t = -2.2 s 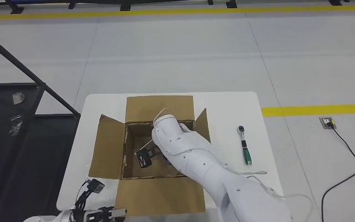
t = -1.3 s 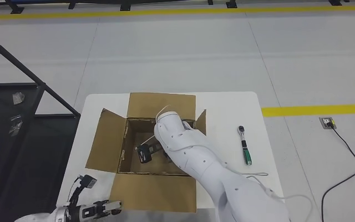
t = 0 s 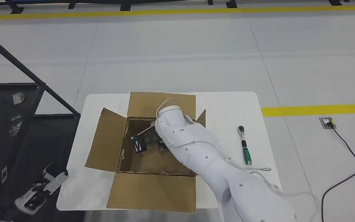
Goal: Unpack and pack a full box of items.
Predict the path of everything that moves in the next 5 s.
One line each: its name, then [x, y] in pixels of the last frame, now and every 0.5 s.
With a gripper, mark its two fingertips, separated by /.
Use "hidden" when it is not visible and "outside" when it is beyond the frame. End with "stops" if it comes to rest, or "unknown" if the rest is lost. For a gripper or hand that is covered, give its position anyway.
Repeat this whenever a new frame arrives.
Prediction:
robot's left gripper: [61, 166]/[65, 176] [65, 146]/[77, 147] [60, 136]/[71, 131] [69, 139]/[78, 134] [91, 126]/[104, 118] [102, 120]/[114, 115] [111, 116]/[111, 116] [108, 118]/[109, 118] [92, 125]/[97, 117] [88, 129]/[90, 120] [88, 129]/[90, 121]
robot's right gripper: [163, 153]/[155, 123] [158, 148]/[154, 117] [158, 150]/[154, 120] [156, 146]/[149, 117] [153, 146]/[148, 116] [158, 152]/[156, 121] [166, 160]/[162, 129] [174, 164]/[173, 135] [177, 171]/[173, 141] [175, 167]/[172, 146] [173, 163]/[173, 139]

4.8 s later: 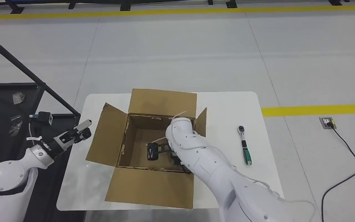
robot's left gripper: [88, 129]/[90, 121] [88, 129]/[91, 121] [89, 129]/[91, 120] [96, 131]/[103, 125] [97, 131]/[103, 124] [87, 127]/[86, 114] [87, 129]/[86, 116] stops
robot's right gripper: [174, 166]/[173, 142] [173, 164]/[173, 139] [173, 164]/[172, 141] [168, 157]/[165, 131] [169, 157]/[166, 133] [170, 160]/[166, 130] [173, 162]/[168, 133] [175, 166]/[171, 146] [172, 167]/[170, 146] [171, 162]/[172, 152] [173, 160]/[175, 148]

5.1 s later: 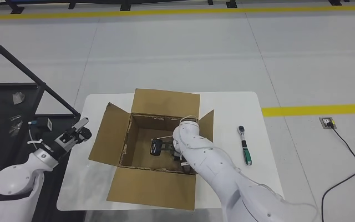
silver metal socket: hidden hidden hidden hidden hidden hidden [148, 130] [150, 130] [183, 138] [247, 152] [254, 153]
robot's left gripper: [88, 131]/[86, 118] [88, 130]/[87, 118] [89, 130]/[88, 118] [88, 131]/[87, 119] [89, 131]/[88, 119] [91, 130]/[91, 119] [89, 132]/[89, 121] [82, 131]/[78, 120] [85, 130]/[81, 119] [85, 129]/[76, 119] [85, 130]/[76, 121]
robot's right gripper: [174, 160]/[176, 148] [174, 159]/[178, 145] [173, 162]/[182, 142] [176, 156]/[179, 151] [161, 144]/[163, 138] [147, 135]/[149, 128] [147, 133]/[150, 125] [145, 133]/[148, 125] [172, 141]/[179, 132] [246, 151]/[256, 148] [246, 150]/[255, 148]

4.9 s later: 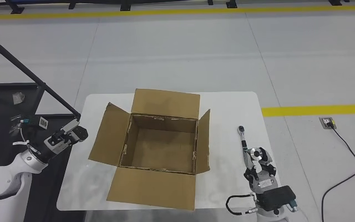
silver metal socket: [256, 154] [244, 148] [236, 155] [232, 155] [234, 161] [233, 162] hidden hidden hidden [233, 162] [233, 162]
robot's left gripper: [85, 130]/[76, 121] [85, 130]/[76, 121] [85, 130]/[76, 121] [85, 130]/[76, 121] [85, 130]/[76, 121] [71, 135]/[53, 126] [71, 138]/[46, 128] [64, 138]/[39, 127] [64, 138]/[39, 127] [71, 139]/[52, 130] [93, 133]/[98, 131]
robot's right gripper: [248, 151]/[257, 148] [237, 145]/[244, 144] [230, 152]/[237, 151] [225, 154]/[234, 151] [224, 158]/[254, 149] [240, 150]/[271, 140] [204, 149]/[225, 124] [197, 148]/[214, 127] [208, 130]/[218, 121] [208, 132]/[215, 128] [218, 155]/[215, 149]

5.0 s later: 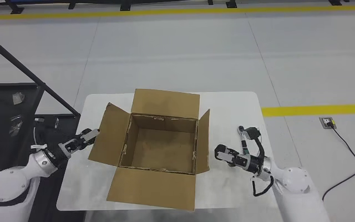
open cardboard box: [156, 147] [156, 147] [156, 145] [153, 144] [151, 143] stops
silver metal socket: [233, 162] [233, 162] [233, 162] [233, 162] [233, 162] [233, 162] [233, 162] [233, 162] [233, 162] [233, 162] [228, 148]
robot's left gripper: [93, 133]/[98, 131] [103, 125]/[108, 122] [104, 120]/[104, 120] [97, 120]/[97, 120] [96, 123]/[96, 123] [81, 125]/[78, 115] [76, 125]/[64, 113] stops
robot's right gripper: [218, 155]/[215, 149] [222, 168]/[219, 162] [219, 171]/[217, 165] [216, 169]/[217, 165] [217, 166]/[218, 165] [212, 169]/[230, 171] [218, 164]/[240, 172] [222, 163]/[250, 168] [223, 157]/[245, 163] [228, 159]/[237, 161] [230, 145]/[236, 147]

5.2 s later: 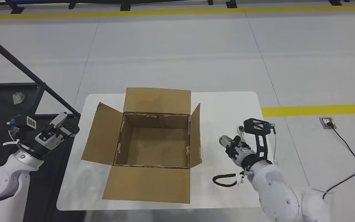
silver metal socket: [225, 141] [166, 139] hidden hidden hidden hidden hidden [169, 150] stops
robot's left gripper: [76, 125]/[64, 113] [76, 125]/[64, 113] [76, 125]/[64, 113] [76, 125]/[64, 113] [83, 126]/[82, 115] [88, 131]/[90, 121] [89, 133]/[91, 124] [89, 133]/[92, 124] [91, 132]/[95, 124] [94, 132]/[98, 123] [97, 133]/[101, 124]
robot's right gripper: [223, 139]/[229, 140] [163, 135]/[171, 132] [141, 136]/[148, 134] [143, 140]/[149, 138] [147, 143]/[153, 140] [161, 148]/[167, 146] [159, 151]/[175, 146] [144, 147]/[166, 138] [124, 145]/[149, 135] [143, 155]/[182, 138] [215, 149]/[256, 150]

